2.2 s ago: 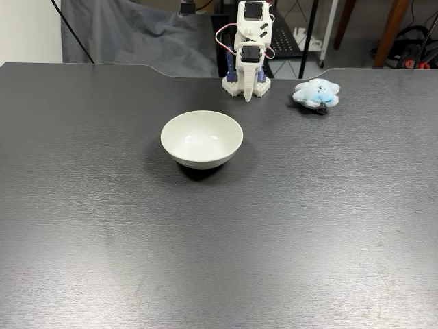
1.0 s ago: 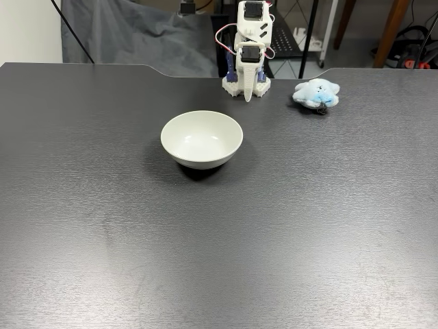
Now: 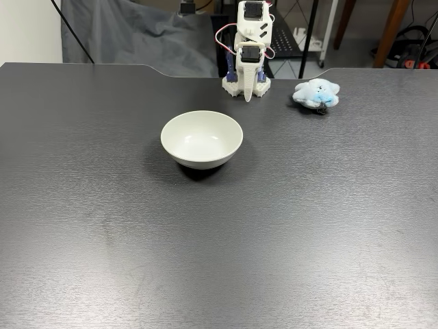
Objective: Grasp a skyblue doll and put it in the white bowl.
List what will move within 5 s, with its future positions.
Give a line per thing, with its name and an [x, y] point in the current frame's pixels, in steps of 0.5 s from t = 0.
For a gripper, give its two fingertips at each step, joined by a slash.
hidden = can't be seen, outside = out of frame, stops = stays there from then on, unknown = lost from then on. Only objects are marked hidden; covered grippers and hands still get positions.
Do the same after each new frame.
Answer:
gripper: [247, 102]/[247, 102] [247, 102]/[247, 102] [247, 102]/[247, 102] [247, 102]/[247, 102] [248, 89]/[248, 89] [267, 9]/[267, 9] outside [289, 10]/[289, 9] [326, 55]/[326, 55] [315, 73]/[315, 74] [324, 73]/[324, 73]

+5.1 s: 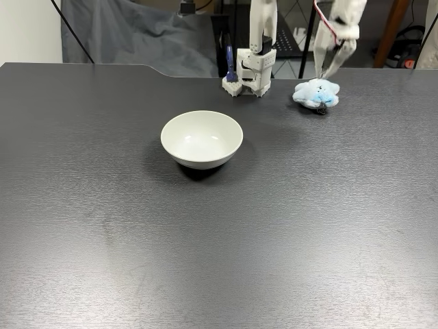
gripper: [321, 80]/[321, 80] [315, 90]/[315, 90] [311, 95]/[311, 95] [313, 98]/[313, 98] [315, 88]/[340, 94] [297, 88]/[331, 103] [296, 89]/[330, 100] [294, 98]/[326, 111] [311, 98]/[346, 107] [306, 104]/[336, 115] [301, 103]/[329, 115]

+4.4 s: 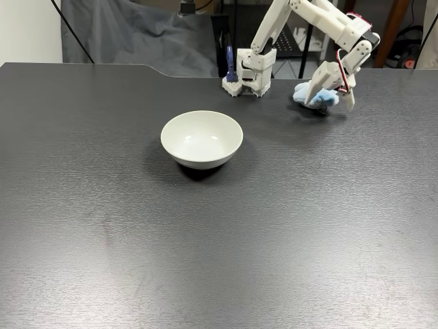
sky-blue plush doll: [316, 95] [316, 95] [315, 95] [315, 95] [315, 93] [313, 92] [304, 90] [318, 89] [343, 69] [303, 63] [240, 81]
gripper: [309, 103]/[340, 113] [301, 103]/[329, 115] [301, 105]/[328, 117] [302, 103]/[331, 115] [300, 95]/[323, 102] [300, 95]/[323, 102] [298, 96]/[302, 97] [317, 100]/[323, 101] [353, 71]/[361, 70] [291, 77]/[299, 77] [219, 80]/[222, 81]

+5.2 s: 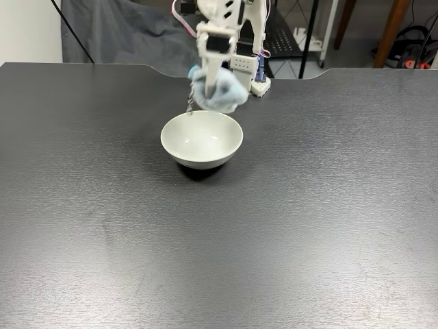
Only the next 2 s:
sky-blue plush doll: [218, 89] [211, 107] [194, 105] [196, 119] [205, 146]
gripper: [208, 94]/[210, 96] [200, 112]/[201, 115] [184, 110]/[184, 113] [185, 110]/[184, 117] [183, 96]/[183, 99]

